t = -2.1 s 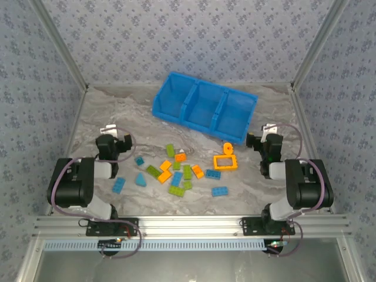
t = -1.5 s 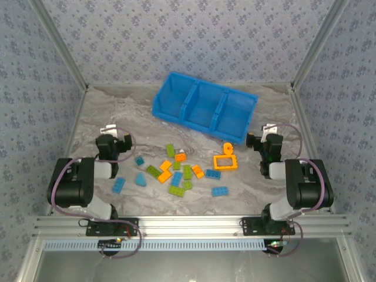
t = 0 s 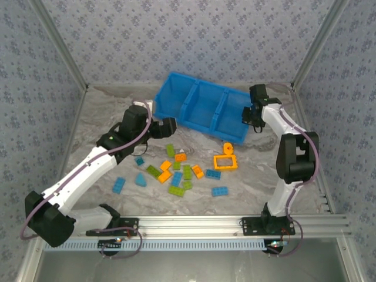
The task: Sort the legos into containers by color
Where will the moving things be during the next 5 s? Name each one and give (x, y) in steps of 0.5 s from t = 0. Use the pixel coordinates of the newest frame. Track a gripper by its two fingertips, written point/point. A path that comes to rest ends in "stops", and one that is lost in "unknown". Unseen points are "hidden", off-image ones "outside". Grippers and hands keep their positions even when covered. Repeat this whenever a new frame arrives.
blue three-compartment bin: (204, 107) (196, 111) (189, 111) stops
round orange lego piece: (228, 148) (228, 148) (228, 148) (228, 148) (228, 148) (228, 148) (228, 148) (224, 135) (220, 122) stops
robot's left gripper: (153, 124)/(173, 122) (144, 128)/(165, 127) (142, 152)/(161, 153) (142, 154)/(161, 154) (143, 152)/(161, 153) (159, 149)/(176, 152) (164, 150)/(181, 153) (163, 149)/(181, 152) (162, 144)/(180, 147) (155, 146)/(175, 147) (109, 181)/(126, 166)
robot's right gripper: (246, 121)/(251, 123) (243, 119)/(245, 119) (235, 114)/(237, 114) (232, 112)/(237, 112) (237, 107)/(250, 108) (222, 146)/(237, 146) (223, 148)/(232, 148) (221, 130)/(230, 130) (216, 119)/(225, 119) (215, 116)/(227, 116) (197, 121)/(211, 118)

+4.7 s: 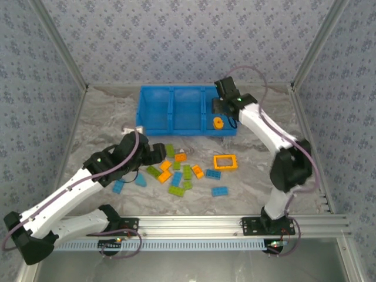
light blue rectangular brick: (119, 185) (119, 185) (119, 185) (119, 185) hidden hidden (155, 120) (156, 120) hidden (156, 120) (156, 120)
robot's left gripper: (140, 153)/(161, 149) (109, 191)/(121, 172) (116, 194)/(123, 175) (116, 192)/(122, 179) (142, 123)/(153, 115) (148, 119)/(159, 113) (149, 122)/(160, 115) (149, 115)/(161, 109) (154, 130)/(170, 129) (150, 150)/(164, 151) (150, 150)/(165, 151)
robot's right gripper: (216, 106)/(229, 107) (185, 147)/(197, 141) (172, 162)/(183, 153) (172, 163)/(183, 153) (181, 139)/(195, 132) (183, 129)/(198, 123) (187, 135)/(202, 130) (192, 145)/(206, 141) (185, 178)/(197, 174) (182, 171)/(192, 170) (183, 173)/(192, 172)

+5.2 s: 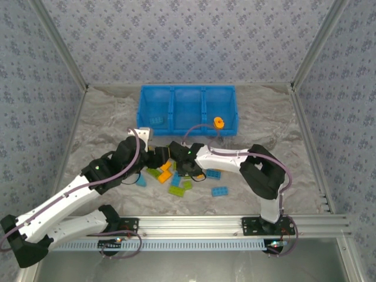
green rectangular brick: (187, 172) hidden hidden (187, 124) (188, 124) hidden (188, 125) stops
small teal square brick: hidden hidden hidden hidden hidden (139, 160) (139, 160) (139, 157) (149, 129) (155, 112) (155, 113)
robot's left gripper: (152, 149)/(166, 150) (154, 149)/(168, 150) (155, 142)/(169, 143) (155, 139)/(170, 140) (148, 144)/(163, 142) (128, 155)/(143, 147) (134, 164)/(146, 157) (138, 157)/(144, 154) (150, 107)/(155, 105) (149, 114)/(156, 112) (149, 111)/(160, 109)
robot's right gripper: (184, 172)/(192, 171) (185, 171)/(191, 171) (187, 151)/(194, 150) (185, 120)/(190, 120) (183, 121)/(194, 121) (184, 119)/(197, 116) (178, 160)/(189, 153) (178, 158)/(189, 152) (181, 142)/(193, 138) (183, 143)/(195, 139) (209, 146)/(219, 146)

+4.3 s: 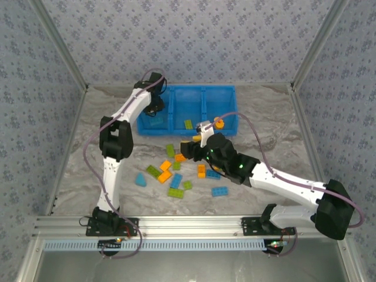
orange window frame piece: (225, 162) (225, 162) (225, 162) (225, 162) (225, 162) (225, 162) hidden hidden (221, 106) (220, 108) (220, 110)
robot's left gripper: (150, 112)/(155, 110) (149, 115)/(159, 112) (150, 100)/(162, 97) (163, 137)/(175, 137) (159, 142)/(171, 141) (159, 142)/(171, 141) (159, 139)/(171, 139) (164, 129)/(175, 130) (167, 128)/(178, 129) stops
robot's right gripper: (182, 143)/(193, 139) (189, 144)/(201, 141) (228, 157)/(237, 159) (234, 163)/(242, 164) (213, 164)/(221, 163) (213, 163)/(219, 162) (216, 158)/(218, 158) (216, 118)/(218, 118) (212, 104)/(214, 104) (212, 103)/(213, 103) (211, 106)/(215, 107)

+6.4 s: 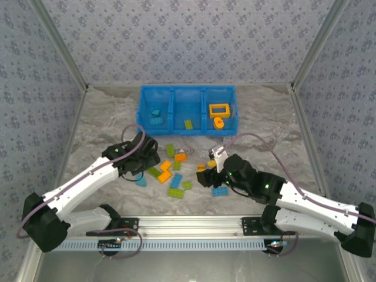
light blue wedge brick: (140, 180) (140, 180) (140, 180) (140, 180) hidden hidden hidden hidden hidden hidden (154, 103)
robot's left gripper: (140, 166)/(154, 159) (131, 185)/(143, 175) (135, 187)/(145, 180) (136, 184)/(143, 180) (141, 135)/(148, 131) (148, 102)/(154, 100) (152, 107)/(158, 105) (151, 107)/(161, 105) (152, 105)/(161, 102) (156, 120)/(168, 119) (159, 160)/(170, 161)
robot's right gripper: (197, 171)/(208, 164) (188, 178)/(199, 170) (187, 178)/(198, 170) (186, 176)/(197, 168) (184, 156)/(197, 150) (183, 145)/(195, 141) (186, 141)/(198, 138) (189, 144)/(201, 141) (194, 146)/(207, 143) (210, 162)/(223, 160) (196, 166)/(208, 165)

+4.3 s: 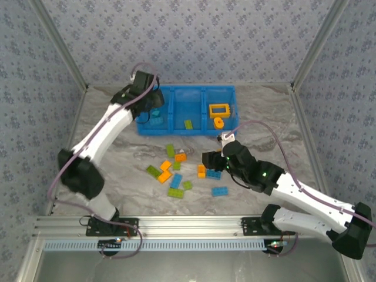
orange rectangular brick: (201, 171) (201, 171) (201, 171) (202, 168) (220, 133) (217, 123) (214, 123) stops
green rectangular brick: (153, 172) (153, 172) hidden hidden hidden hidden hidden (153, 172) (153, 172) (153, 166) (153, 158)
robot's left gripper: (147, 102)/(158, 99) (157, 152)/(169, 152) (160, 162)/(171, 164) (159, 161)/(170, 162) (170, 155)/(181, 157) (177, 148)/(189, 150) (180, 146)/(191, 148) (153, 148)/(165, 144) (143, 173)/(154, 165) (146, 173)/(151, 168) (161, 125)/(166, 122)
robot's right gripper: (204, 154)/(217, 152) (204, 168)/(217, 167) (193, 167)/(206, 167) (198, 167)/(204, 166) (219, 124)/(225, 125) (211, 117)/(216, 117) (210, 115)/(219, 117) (211, 107)/(222, 106) (193, 167)/(203, 161) (191, 168)/(201, 162) (198, 151)/(210, 147)

